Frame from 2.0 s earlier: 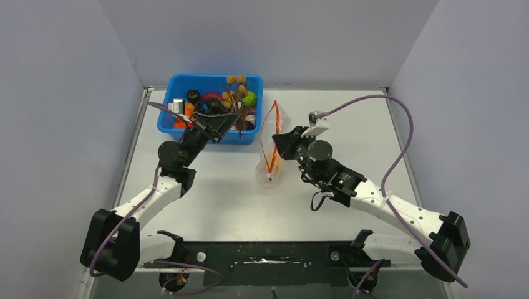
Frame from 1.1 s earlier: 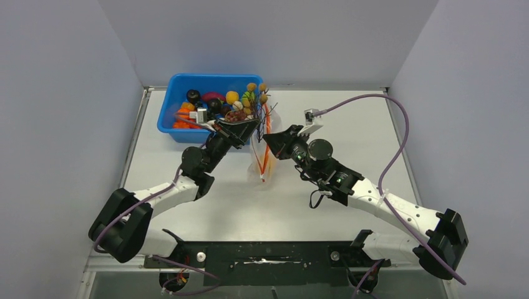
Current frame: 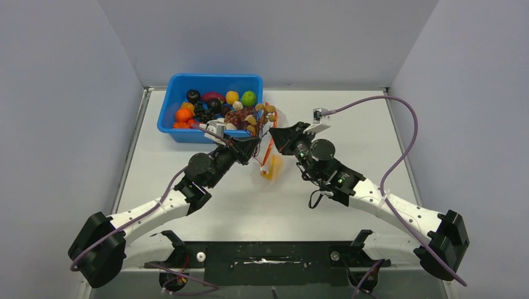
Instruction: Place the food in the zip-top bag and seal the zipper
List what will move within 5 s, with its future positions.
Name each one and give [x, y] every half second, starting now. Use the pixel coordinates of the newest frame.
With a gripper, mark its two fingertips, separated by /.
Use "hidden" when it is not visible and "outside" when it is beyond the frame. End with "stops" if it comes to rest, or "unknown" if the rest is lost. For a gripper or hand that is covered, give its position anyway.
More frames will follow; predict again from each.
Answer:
tan longan bunch on twigs: [261, 125] [262, 128] [263, 132] [265, 132] [267, 131] [265, 134] [263, 138] [261, 139] [263, 138] [269, 140] [277, 148]
yellow bell pepper: [271, 167] [270, 169] [269, 172] [272, 169] [274, 167] [275, 168] [275, 170] [272, 173] [267, 166] [267, 159] [281, 159]
robot's left gripper: [257, 137]/[258, 137] [257, 143]/[258, 143] [258, 146]/[259, 146] [257, 152]/[264, 154] [245, 146]/[256, 150] [242, 144]/[251, 146] [241, 146]/[249, 147] [253, 150]/[254, 150] [240, 131]/[241, 131] [261, 138]/[262, 138] [257, 136]/[258, 137]
robot's right gripper: [271, 129]/[272, 129] [273, 130]/[274, 130] [274, 129]/[275, 129] [270, 132]/[271, 132] [274, 129]/[275, 129] [271, 133]/[273, 133] [269, 136]/[270, 136] [269, 138]/[270, 138] [283, 146]/[284, 146] [280, 139]/[281, 139] [291, 129]/[292, 129]

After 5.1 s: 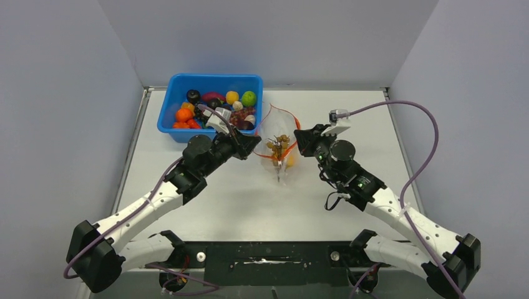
clear zip-top bag with orange zipper: [278, 142] [294, 150] [299, 154] [295, 154] stops
tan longan bunch on twigs: [279, 150] [295, 160] [298, 169] [296, 170] [295, 170] [295, 169] [294, 169] [292, 167] stops
yellow bell pepper: [284, 159] [307, 169] [307, 177] [304, 177] [303, 177] stops
robot's left gripper: [259, 136]/[260, 137] [257, 133]/[270, 137] [218, 121]/[238, 121] [178, 119]/[197, 116] [178, 107]/[195, 105] [174, 108]/[191, 105] [174, 117]/[192, 115] [176, 118]/[193, 117] [182, 116]/[191, 116] [192, 108]/[200, 108] [170, 109]/[188, 106]
robot's right gripper: [296, 130]/[298, 130] [312, 136]/[313, 136] [299, 146]/[300, 146] [291, 146]/[293, 146] [289, 147]/[291, 147] [289, 145]/[291, 144] [291, 144]/[292, 144] [294, 143]/[296, 143] [295, 143]/[297, 142] [294, 142]/[296, 142] [290, 142]/[292, 142]

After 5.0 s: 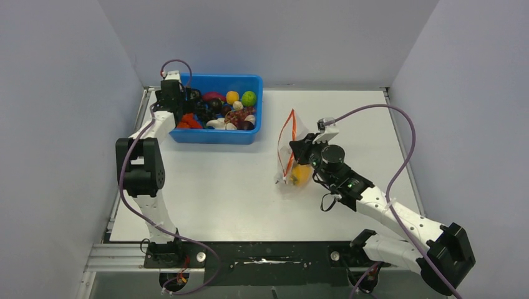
orange fruit: [186, 117] hidden hidden hidden hidden [192, 113] [191, 114] [191, 115] [192, 112] [194, 105] [199, 101]
robot's left gripper: [171, 109]/[189, 106] [169, 111]/[188, 108] [172, 115]/[191, 113] [176, 115]/[190, 114] [185, 110]/[197, 110] [190, 99]/[200, 99] [181, 98]/[199, 96] [181, 111]/[198, 109] [186, 111]/[198, 110] [190, 101]/[202, 101] [193, 100]/[205, 99]

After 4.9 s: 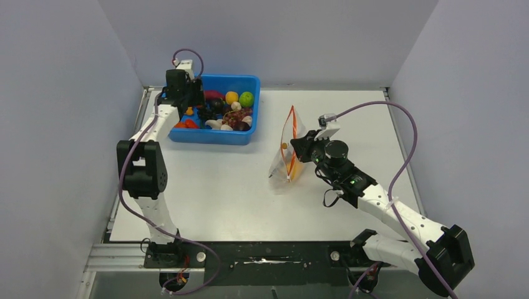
tan longan bunch on twigs: [283, 158] [283, 158] [281, 159] [281, 160] [281, 163] [279, 164] [278, 165] [277, 166] [276, 166] [277, 167] [292, 162]
orange fruit: [196, 101] [212, 100] [237, 110] [264, 124] [277, 135] [278, 139] [280, 141] [282, 145] [284, 148] [287, 151] [303, 150]
robot's left gripper: [191, 98]/[203, 98] [206, 101]/[216, 98] [236, 110]/[242, 110] [273, 125]/[275, 126] [277, 134]/[281, 134] [272, 139]/[281, 140] [275, 140]/[284, 140] [267, 140]/[281, 141] [259, 138]/[270, 140] [269, 140]/[277, 141] [278, 138]/[279, 139]
robot's right gripper: [292, 140]/[294, 140] [293, 141]/[295, 140] [290, 138]/[291, 138] [288, 140]/[289, 139] [287, 140]/[289, 140] [285, 138]/[286, 138] [282, 137]/[283, 137] [284, 137]/[285, 137] [285, 138]/[286, 138] [287, 139]/[288, 139] [305, 141]/[306, 141]

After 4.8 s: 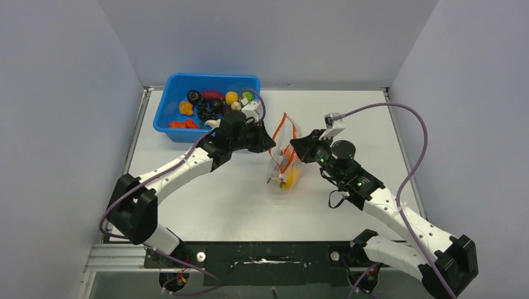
clear zip-top bag with orange zipper: [285, 152] [308, 147] [299, 155] stops
tan longan bunch on twigs: [279, 166] [306, 158] [300, 167] [298, 169] stops
orange fruit: [290, 154] [318, 145] [310, 157] [307, 161] [307, 163] [308, 163] [308, 163] [308, 162] stops
yellow bell pepper: [288, 178] [316, 171] [310, 181] stops
robot's left gripper: [274, 143]/[275, 143] [285, 134]/[286, 134] [281, 147]/[282, 147] [261, 141]/[270, 141] [229, 120]/[245, 119] [203, 105]/[220, 102] [199, 105]/[215, 102] [196, 96]/[213, 94] [203, 99]/[219, 98] [209, 104]/[223, 104] [211, 104]/[223, 103]
robot's right gripper: [292, 140]/[293, 140] [329, 138]/[331, 138] [313, 143]/[314, 143] [301, 144]/[302, 144] [298, 147]/[300, 147] [300, 148]/[301, 148] [299, 146]/[301, 146] [297, 146]/[298, 146] stops

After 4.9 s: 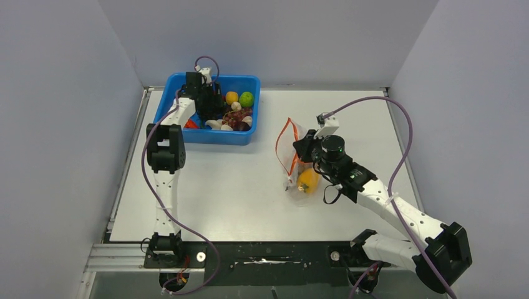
tan longan bunch on twigs: [296, 173] [296, 172] [295, 171] [291, 169] [288, 168] [285, 168] [285, 170] [284, 171] [283, 171] [285, 169] [289, 170]
orange fruit: [305, 159] [306, 160] [305, 159] [301, 157] [297, 155] [293, 155] [293, 157] [292, 159] [292, 158] [296, 156] [301, 157]
dark mangosteen with green cap: [216, 106] [217, 103] [224, 107] [240, 120] [258, 134] [273, 140] [280, 146] [281, 149] [282, 153] [286, 162] [290, 168]
yellow bell pepper: [308, 181] [308, 181] [307, 181] [303, 181] [299, 181] [295, 181] [294, 183] [293, 183] [292, 182] [295, 181] [300, 182]
robot's left gripper: [210, 104]/[223, 103] [211, 105]/[223, 105] [211, 97]/[225, 97] [218, 101]/[232, 102] [249, 129]/[259, 131] [271, 137]/[277, 140] [277, 142]/[282, 143] [275, 145]/[284, 146] [272, 145]/[284, 147] [269, 141]/[282, 144] [242, 124]/[259, 126]
robot's right gripper: [295, 143]/[296, 143] [296, 143]/[298, 143] [300, 144]/[302, 144] [304, 145]/[305, 145] [300, 145]/[302, 145] [298, 144]/[299, 144] [294, 145]/[296, 145] [291, 144]/[292, 144] [291, 144]/[292, 144] [293, 144]/[294, 144] [314, 142]/[315, 142]

